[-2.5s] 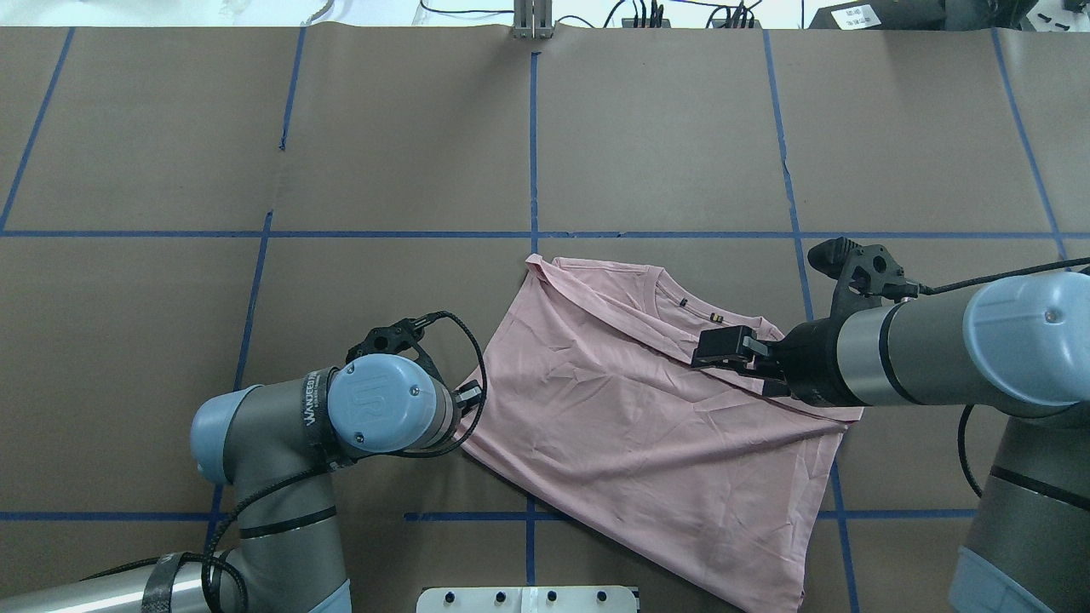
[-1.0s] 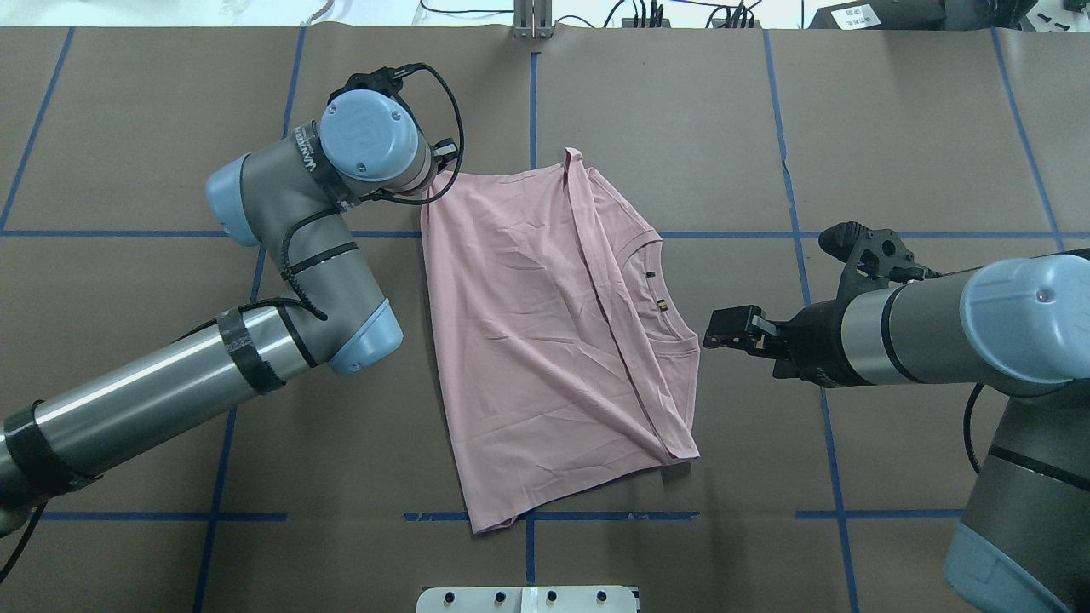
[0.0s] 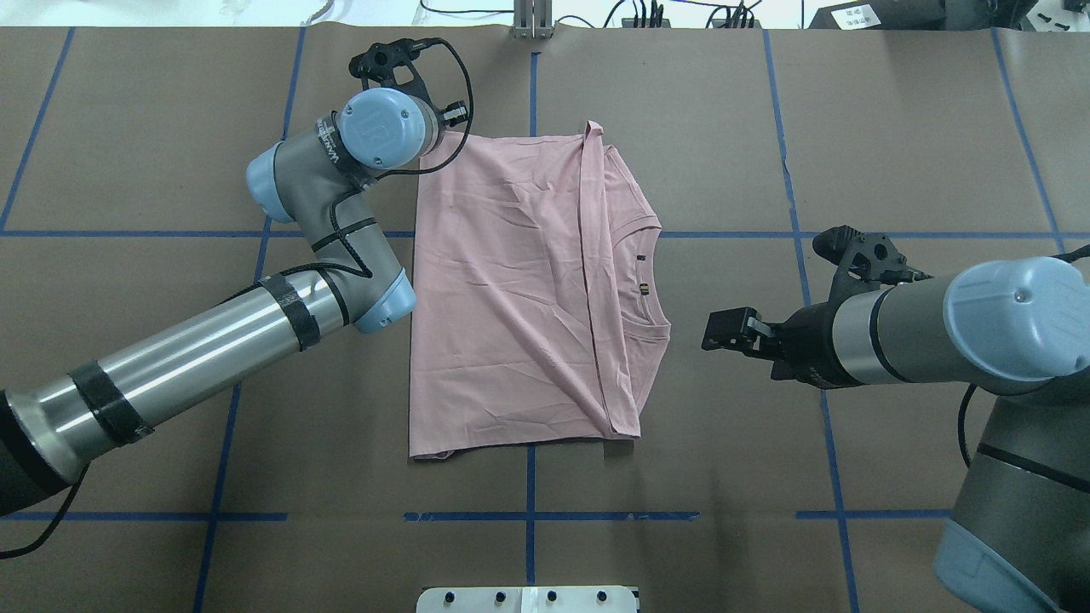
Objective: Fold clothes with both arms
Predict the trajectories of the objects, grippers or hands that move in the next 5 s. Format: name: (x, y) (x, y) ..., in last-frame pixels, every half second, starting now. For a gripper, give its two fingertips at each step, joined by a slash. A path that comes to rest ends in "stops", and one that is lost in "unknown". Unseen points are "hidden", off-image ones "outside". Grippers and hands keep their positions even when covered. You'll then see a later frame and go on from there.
robot's left gripper: (427, 128)/(438, 124) (411, 160)/(462, 137) (383, 279)/(438, 244) (382, 425)/(436, 383) (391, 459)/(443, 417) (402, 454)/(437, 425) (424, 438)/(424, 438) stops
robot's right gripper: (707, 342)/(770, 368) (703, 339)/(766, 365) (702, 338)/(765, 364) (700, 337)/(763, 363) (701, 335)/(763, 361) (701, 334)/(764, 360) (702, 334)/(765, 360) (700, 340)/(763, 366) (657, 360)/(720, 389) (620, 388)/(681, 415) (607, 394)/(666, 420)

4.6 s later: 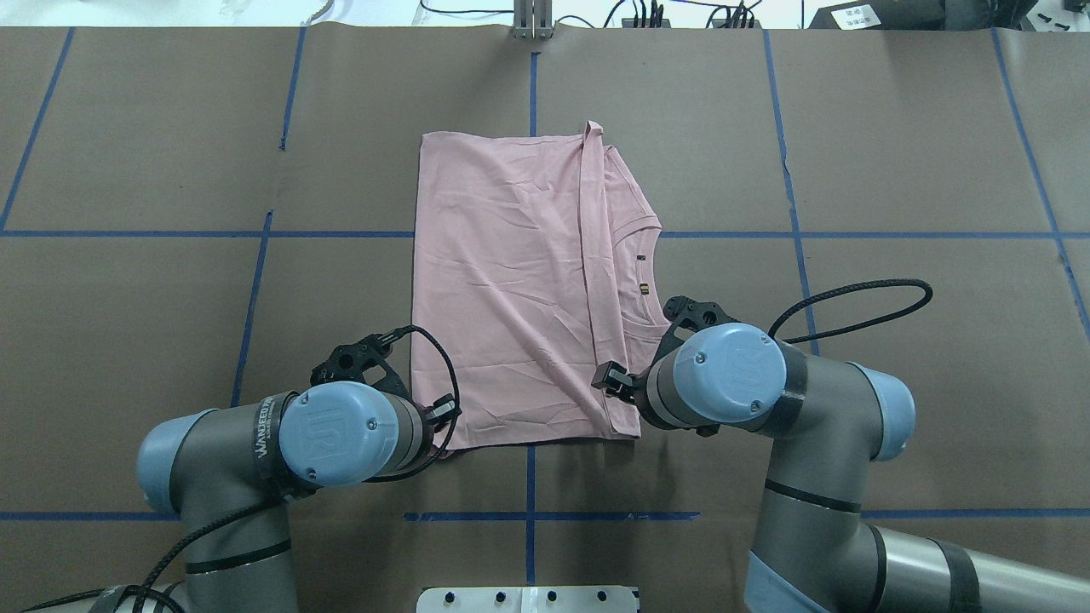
pink shirt: (530, 288) (530, 288) (530, 288) (530, 288) (530, 288) (530, 288) (530, 288) (530, 289) (530, 299) (527, 320) (523, 341)
robot's left gripper: (426, 432)/(426, 431) (425, 432)/(426, 431) (425, 432)/(426, 432) (424, 432)/(425, 431) (424, 432)/(425, 432) (425, 433)/(425, 432) (425, 433)/(425, 433) (424, 433)/(425, 432) (425, 433)/(425, 433) (427, 455)/(428, 454) (400, 510)/(401, 510)
robot's right gripper: (613, 391)/(673, 417) (606, 395)/(665, 421) (608, 398)/(664, 422) (619, 407)/(640, 416) (616, 406)/(644, 418) (615, 405)/(645, 418) (617, 406)/(646, 418) (630, 412)/(632, 413) (628, 408)/(630, 409) (628, 410)/(630, 410) (639, 448)/(641, 449)

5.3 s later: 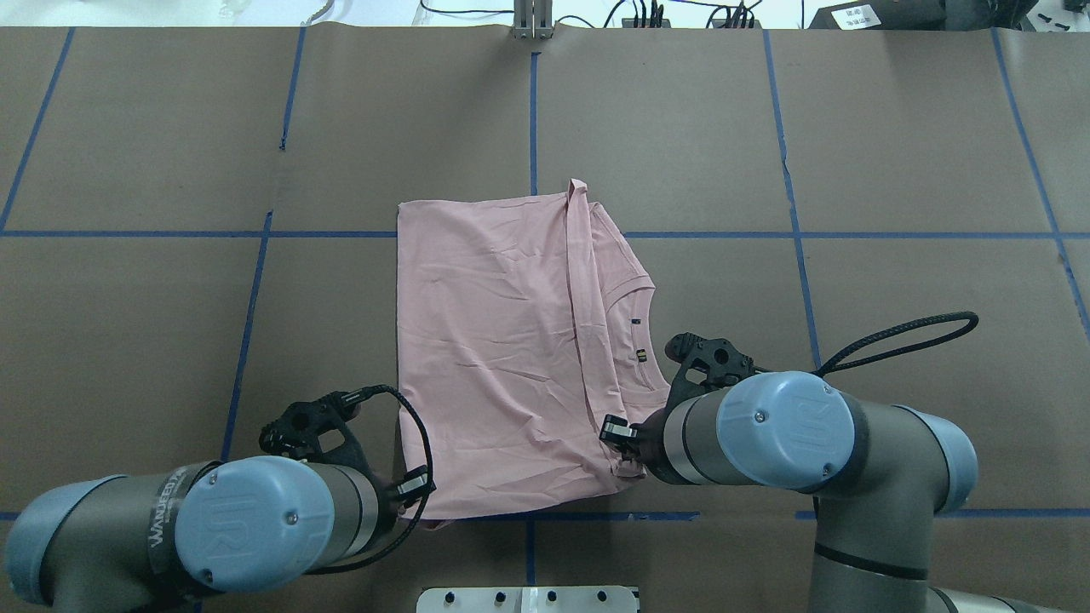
pink shirt: (521, 354) (523, 324) (524, 295) (523, 280) (520, 270) stops
robot's left gripper: (399, 499)/(400, 499) (402, 405)/(403, 405) (407, 309)/(408, 308) (375, 182)/(381, 178) (338, 170)/(380, 146) (280, 126)/(337, 104) (115, 82)/(183, 80) outside outside outside outside
robot's right gripper: (628, 448)/(630, 449) (612, 374)/(614, 375) (597, 283)/(599, 284) (585, 173)/(594, 177) (589, 103)/(639, 127) (675, 65)/(736, 82) (879, 85)/(954, 80) (1077, 159)/outside outside outside outside

